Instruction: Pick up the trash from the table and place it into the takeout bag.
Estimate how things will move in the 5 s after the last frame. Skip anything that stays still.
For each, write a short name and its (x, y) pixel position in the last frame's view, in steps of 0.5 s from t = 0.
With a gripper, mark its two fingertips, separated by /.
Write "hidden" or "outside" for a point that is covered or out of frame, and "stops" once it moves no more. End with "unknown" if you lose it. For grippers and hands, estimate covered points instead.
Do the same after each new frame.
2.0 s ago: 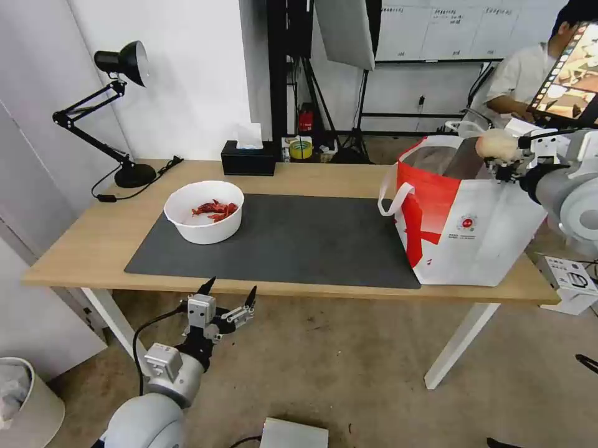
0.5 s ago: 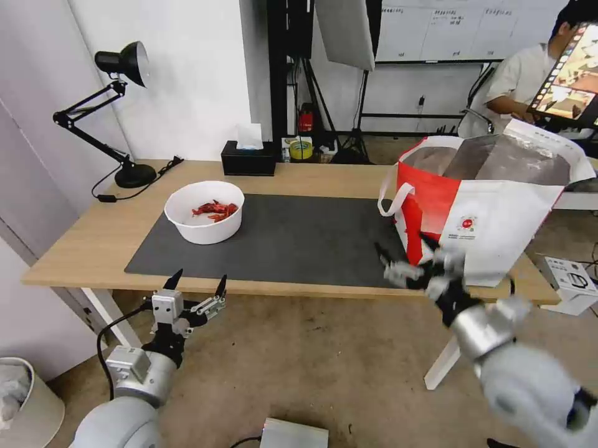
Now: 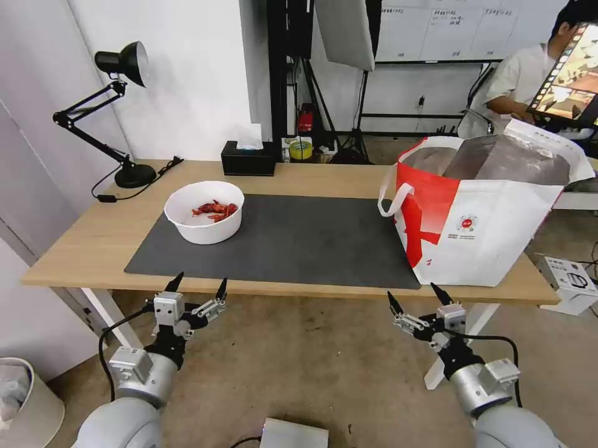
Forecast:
white bowl with red scraps: (205, 212) (205, 212) (205, 212) (205, 212) (205, 212) (205, 212) (205, 212) (205, 212) (205, 214) (211, 217) (255, 189)
robot's left gripper: (181, 276)/(227, 280) (173, 267)/(218, 272) (128, 182)/(173, 187) (148, 195)/(184, 200) (148, 195)/(182, 199) (148, 203)/(182, 206) (153, 211)/(187, 210) (158, 216)/(186, 215) (171, 217)/(181, 216) (181, 210)/(181, 210) (226, 173)/(226, 173)

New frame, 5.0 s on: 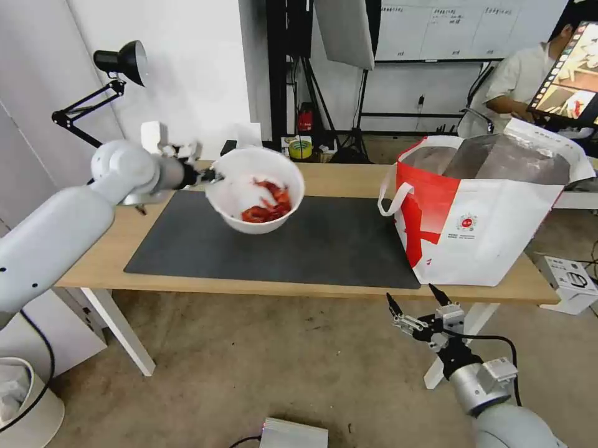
white bowl with red scraps: (255, 189) (322, 146) (390, 94) (451, 95) (452, 113) (455, 128) (462, 140) (465, 163) (462, 175) hidden hidden
red and white takeout bag: (480, 202) (480, 202) (480, 202) (480, 202) (480, 202) (480, 202) (477, 202) (467, 203) (469, 203) (480, 202) (480, 202)
robot's left gripper: (226, 173)/(226, 173) (296, 126)/(296, 126) (344, 83)/(345, 83) (395, 87)/(395, 87) (400, 107)/(400, 107) (408, 116)/(408, 116) (417, 128)/(417, 128) (427, 146)/(427, 146) (416, 148)/(430, 155) (374, 134)/(408, 152) (279, 141)/(314, 160)

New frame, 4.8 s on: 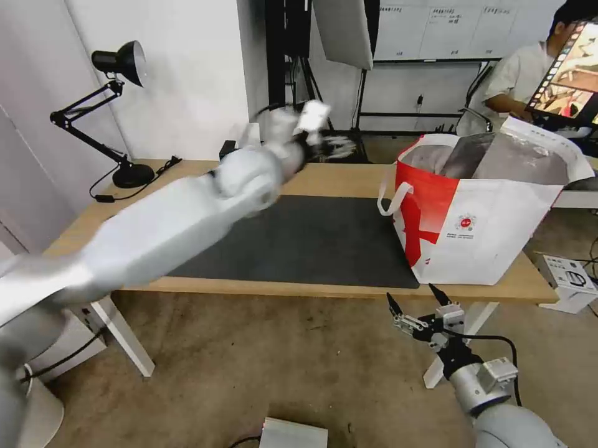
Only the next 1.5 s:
robot's left gripper: (331, 115)/(370, 133) (226, 186)/(262, 205) (206, 236)/(242, 250) (177, 258)/(217, 266)

